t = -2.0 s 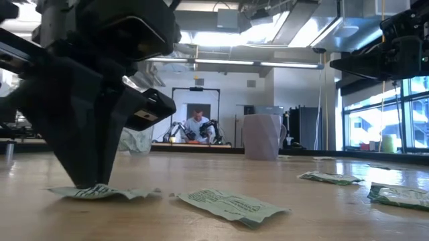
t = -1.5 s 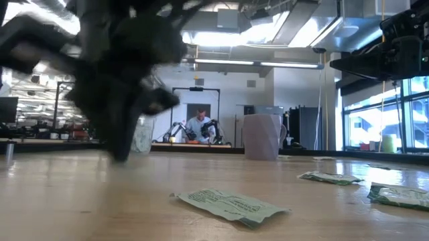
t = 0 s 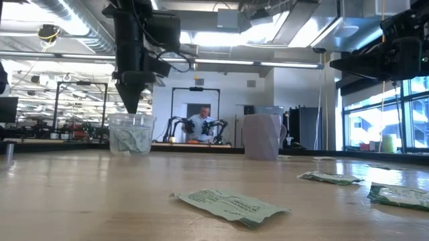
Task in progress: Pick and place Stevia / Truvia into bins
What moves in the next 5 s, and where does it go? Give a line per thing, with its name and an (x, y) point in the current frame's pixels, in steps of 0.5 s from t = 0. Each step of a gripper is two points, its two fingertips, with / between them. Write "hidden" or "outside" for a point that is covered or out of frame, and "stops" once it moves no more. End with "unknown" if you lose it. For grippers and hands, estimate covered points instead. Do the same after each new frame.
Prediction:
pale green sweetener packet: (135, 119) (134, 125) (134, 135) (134, 135) (134, 135) (134, 135) hidden hidden hidden hidden hidden
pale green sweetener packet: (231, 206) (231, 206) (231, 206) (231, 206) (231, 206) (229, 204) (218, 196) (211, 190) (208, 189) (197, 187) (169, 169)
robot's left gripper: (132, 115)/(132, 115) (130, 121)/(130, 121) (134, 111)/(134, 112) (204, 62)/(203, 60) (203, 83)/(196, 81) (231, 128)/(221, 127) (209, 185)/(198, 189) (183, 199)/(183, 199) (187, 201)/(171, 207) (167, 209)/(163, 210) (168, 150)/(168, 150)

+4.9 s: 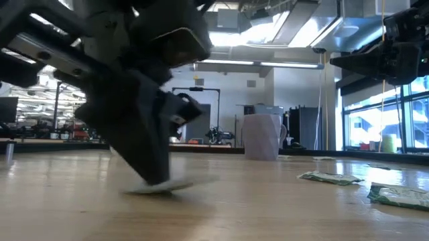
pale green sweetener packet: (170, 185) (162, 105) (145, 90) (135, 109) (134, 122) (133, 135) stops
robot's left gripper: (160, 182)/(160, 182) (174, 75)/(174, 75) (135, 86)/(135, 86) (120, 108)/(120, 108) (126, 107)/(127, 108) (132, 68)/(134, 69) (140, 33)/(140, 32) (128, 45)/(128, 45) (131, 53)/(130, 53) stops
robot's right gripper: (332, 62)/(330, 62) (332, 62)/(330, 62) (332, 61)/(330, 61) (332, 57)/(331, 57) (332, 52)/(331, 52) (332, 51)/(331, 52) (330, 54)/(330, 55) (336, 83)/(338, 85) (363, 138)/(368, 139) (379, 152)/(384, 153) (382, 153)/(386, 154)

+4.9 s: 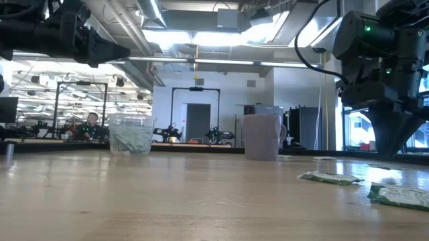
pale green sweetener packet: (383, 167) (383, 167) (384, 166) (376, 161) (304, 96) (239, 23) (219, 4) (209, 5) (209, 5) (211, 5) (184, 68)
robot's left gripper: (131, 54)/(131, 54) (131, 55)/(131, 55) (131, 55)/(131, 55) (131, 55)/(131, 55) (133, 52)/(131, 51) (155, 33)/(149, 27) (200, 31)/(192, 23) (205, 8)/outside outside outside (195, 50)/(195, 50)
robot's right gripper: (382, 153)/(387, 154) (385, 156)/(390, 156) (397, 171)/(401, 171) (395, 167)/(395, 167) (304, 113)/(304, 113) (239, 7)/(239, 7) (221, 6)/(221, 7) (223, 4)/(223, 4) (223, 4)/(223, 4) outside/(222, 6) (236, 37)/(232, 51)

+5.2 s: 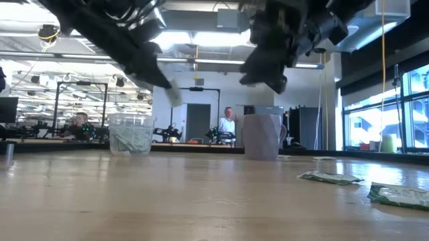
pale green sweetener packet: (174, 94) (151, 103) (140, 110) (136, 123) (135, 134) stops
pale green sweetener packet: (324, 158) (324, 158) (324, 158) (324, 158) (324, 158) (324, 158) (324, 158) (325, 157) (326, 157) (326, 156) (298, 115)
robot's left gripper: (172, 87)/(172, 87) (150, 98)/(150, 98) (135, 104)/(135, 104) (134, 114)/(135, 114) (135, 97)/(138, 98) (135, 92)/(138, 92) (135, 92)/(138, 92) (135, 92)/(138, 92) (135, 92)/(138, 93) (136, 92)/(138, 92) (143, 92)/(145, 92)
robot's right gripper: (242, 69)/(242, 79) (246, 84)/(248, 92) (247, 87)/(249, 94) (247, 87)/(249, 94) (262, 91)/(265, 96) (302, 130)/(308, 129) (324, 145)/(331, 143) (327, 157)/(334, 155) (335, 162)/(337, 162) (333, 154)/(333, 154) (307, 114)/(307, 114)

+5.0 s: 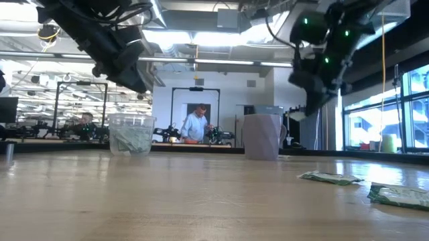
pale green sweetener packet: (298, 115) (267, 99) (237, 83) (211, 70) (206, 70) (202, 70) (200, 72) (186, 54) (167, 65) (145, 91) (137, 116)
robot's left gripper: (143, 92)/(145, 92) (186, 71)/(186, 65) (196, 70)/(199, 61) (199, 65)/(202, 56) (195, 73)/(198, 65) (198, 66)/(198, 65) (195, 68)/(195, 68) (180, 51)/(180, 51) (165, 61)/(165, 61) (133, 89)/(133, 89) (135, 113)/(135, 113)
robot's right gripper: (307, 114)/(307, 114) (264, 80)/(264, 80) (239, 77)/(239, 77) (219, 73)/(219, 73) (216, 69)/(216, 69) (215, 69)/(215, 69) (231, 71)/(235, 70) (250, 74)/(253, 74) (251, 77)/(254, 78) (259, 68)/(262, 70) (263, 60)/(266, 62)

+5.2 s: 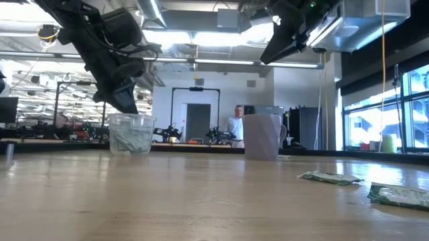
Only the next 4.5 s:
pale green sweetener packet: (137, 123) (138, 131) (138, 138) stops
robot's left gripper: (136, 118)/(137, 118) (139, 111)/(141, 110) (145, 78)/(146, 76) (152, 56)/(153, 53) (148, 52)/(149, 49) stops
robot's right gripper: (264, 60)/(266, 62) (264, 61)/(267, 63) (275, 75)/(277, 76) (286, 112)/(290, 112) (290, 119)/(297, 121) (283, 131)/(290, 134) (277, 145)/(285, 148) (280, 155)/(288, 156) (288, 158)/(290, 158) (292, 155)/(292, 155)

